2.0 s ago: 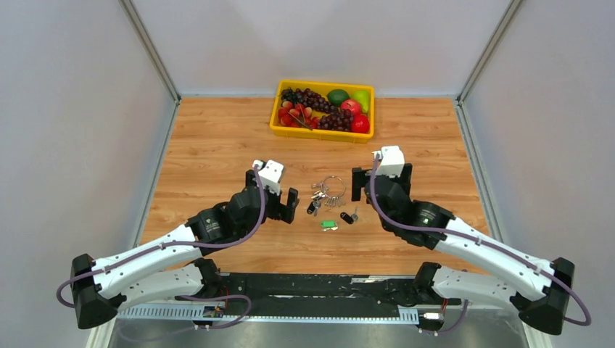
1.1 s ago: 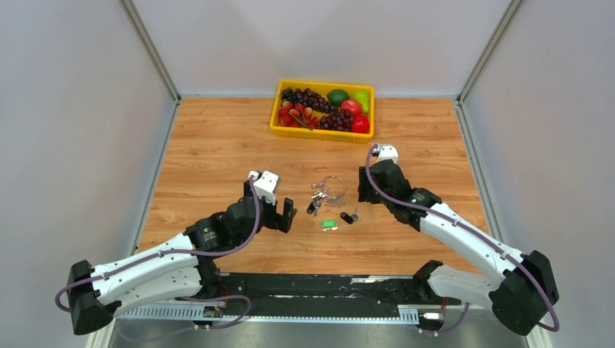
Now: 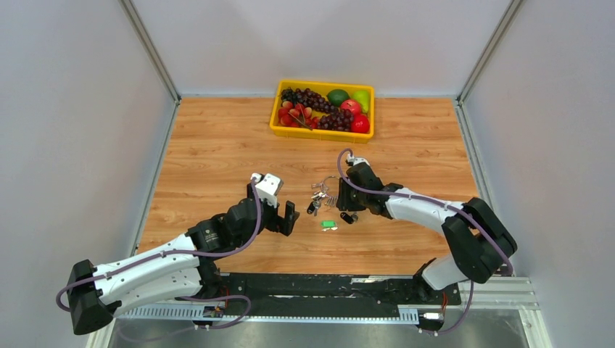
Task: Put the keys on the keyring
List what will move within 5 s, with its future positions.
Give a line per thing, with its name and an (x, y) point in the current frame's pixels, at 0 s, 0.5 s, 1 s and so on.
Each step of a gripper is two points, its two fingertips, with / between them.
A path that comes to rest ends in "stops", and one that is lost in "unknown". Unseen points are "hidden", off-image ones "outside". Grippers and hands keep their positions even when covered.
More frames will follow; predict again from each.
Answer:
metal keyring with keys: (328, 194) (328, 194) (327, 194) (326, 194) (325, 195) (324, 197) (315, 199) (308, 201) (301, 207) stops
robot's left gripper: (274, 200)/(298, 212) (273, 201)/(297, 213) (273, 201)/(297, 213) (274, 202)/(297, 214) (281, 200)/(303, 214) (291, 198)/(310, 217) (297, 193)/(315, 215) (298, 186)/(315, 211) (298, 183)/(316, 208) (304, 189)/(312, 200) (308, 199)/(308, 199)
robot's right gripper: (337, 204)/(345, 204) (336, 206)/(341, 206) (336, 203)/(340, 204) (339, 203)/(339, 203) (338, 187)/(338, 187) (333, 187)/(333, 187) (324, 190)/(324, 190) (317, 196)/(317, 196) (306, 204)/(306, 204) stops

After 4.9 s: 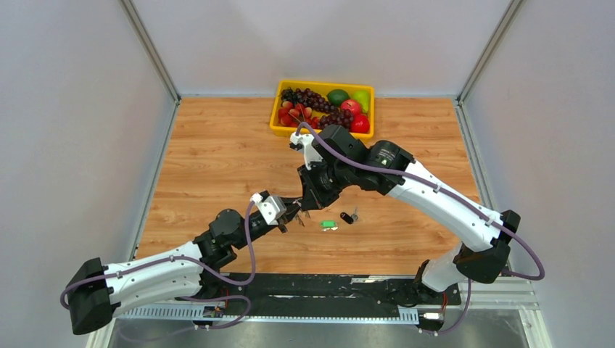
metal keyring with keys: (299, 211) (297, 211) (295, 208) (293, 205) (290, 203) (286, 201) (282, 200) (282, 201) (282, 201) (288, 204) (295, 219)
robot's left gripper: (309, 198)/(309, 198) (306, 200)/(306, 200) (304, 200)/(304, 200) (298, 193)/(298, 193) (294, 190)/(294, 190) (290, 188)/(290, 188) (288, 188)/(288, 188) (287, 188)/(287, 188) (287, 188)/(287, 188) (292, 194)/(293, 195) (291, 199)/(297, 209)
robot's right gripper: (304, 207)/(304, 207) (303, 209)/(305, 207) (315, 200)/(324, 193) (315, 207)/(322, 201) (303, 210)/(306, 206) (296, 210)/(299, 206) (292, 202)/(294, 200) (288, 199)/(289, 198) (288, 195)/(288, 195) (291, 197)/(291, 197) (300, 212)/(300, 212)

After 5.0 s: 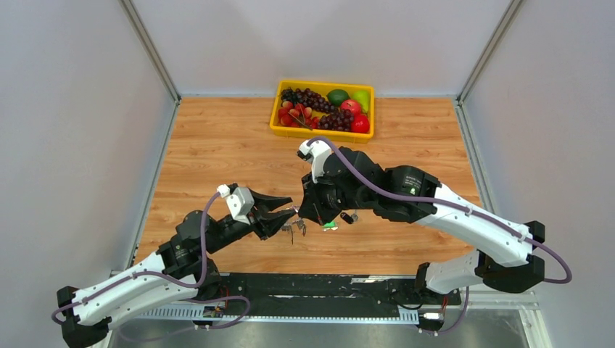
metal keyring with keys: (295, 220) (291, 216) (289, 217) (289, 215) (288, 218) (288, 214) (286, 210) (283, 208) stops
robot's left gripper: (292, 199)/(298, 210) (299, 203)/(304, 216) (296, 200)/(301, 213) (296, 204)/(297, 206) (296, 205)/(296, 206) (295, 203)/(295, 204) (289, 198)/(290, 199) (287, 196)/(287, 196) stops
robot's right gripper: (300, 212)/(300, 212) (293, 212)/(293, 212) (293, 212)/(293, 212) (293, 211)/(293, 211) (292, 212)/(294, 210) (294, 206)/(304, 197) (298, 209)/(305, 197) (281, 201)/(289, 190) (278, 192)/(285, 184) (274, 192)/(279, 187) (276, 191)/(279, 187)

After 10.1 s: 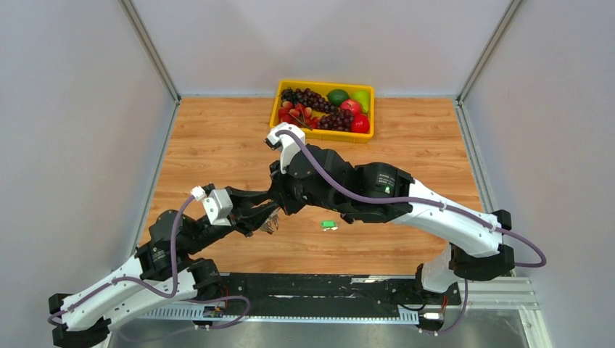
metal keyring with keys: (271, 213) (271, 213) (270, 212) (270, 211) (268, 207) (261, 201) stops
robot's left gripper: (279, 192)/(283, 200) (278, 194)/(282, 201) (277, 196)/(278, 197) (276, 195)/(276, 195) (272, 190)/(272, 190) (264, 183)/(264, 183) (258, 181)/(258, 181) stops
robot's right gripper: (270, 192)/(270, 192) (270, 190)/(270, 190) (270, 191)/(270, 191) (269, 192)/(269, 192) (276, 194)/(289, 185) (304, 192)/(321, 183) (341, 204)/(358, 201) (332, 218)/(345, 215) (327, 222)/(340, 218) (327, 224)/(338, 220) (332, 227)/(337, 225)

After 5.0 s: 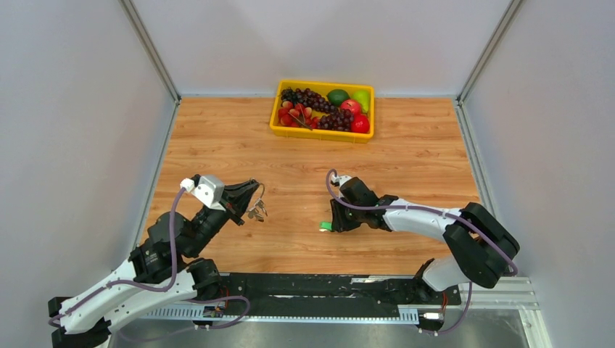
key with green tag: (327, 227) (326, 227) (325, 225) (326, 222) (314, 217) (292, 213) (279, 212) (272, 207) stops
robot's right gripper: (332, 227)/(337, 225) (333, 229)/(334, 228) (330, 224)/(330, 224) (330, 215)/(330, 215) (318, 208)/(318, 208) (293, 204)/(293, 204) (281, 202)/(281, 202) (273, 197)/(273, 197) (268, 194)/(268, 194) stops

